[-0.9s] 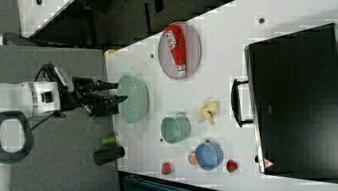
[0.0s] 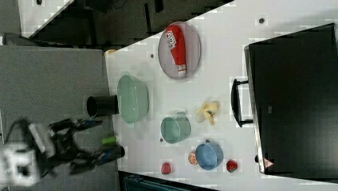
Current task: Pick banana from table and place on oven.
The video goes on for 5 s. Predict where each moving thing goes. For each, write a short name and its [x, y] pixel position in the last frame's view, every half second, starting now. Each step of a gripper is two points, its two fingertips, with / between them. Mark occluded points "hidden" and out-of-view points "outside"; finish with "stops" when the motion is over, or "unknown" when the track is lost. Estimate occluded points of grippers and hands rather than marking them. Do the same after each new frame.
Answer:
yellow plush peeled banana: [209, 111] [209, 111] [209, 111] [209, 111] [201, 112] [190, 112] [159, 112] [124, 114] [186, 117] [248, 120] [277, 118]
black robot gripper: [102, 122]/[109, 152] [142, 114]/[152, 138] [182, 106]/[195, 124] [206, 107]/[219, 123] [201, 107]/[212, 119] [189, 106]/[200, 114] [157, 107]/[168, 113] [123, 110]/[135, 115] [184, 114]/[197, 121] [245, 118]/[258, 127] [255, 113]/[273, 126]

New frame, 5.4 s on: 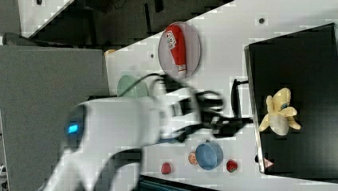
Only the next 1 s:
black robot gripper: [228, 104]/[253, 120] [161, 105]/[179, 122] [99, 106]/[111, 123]

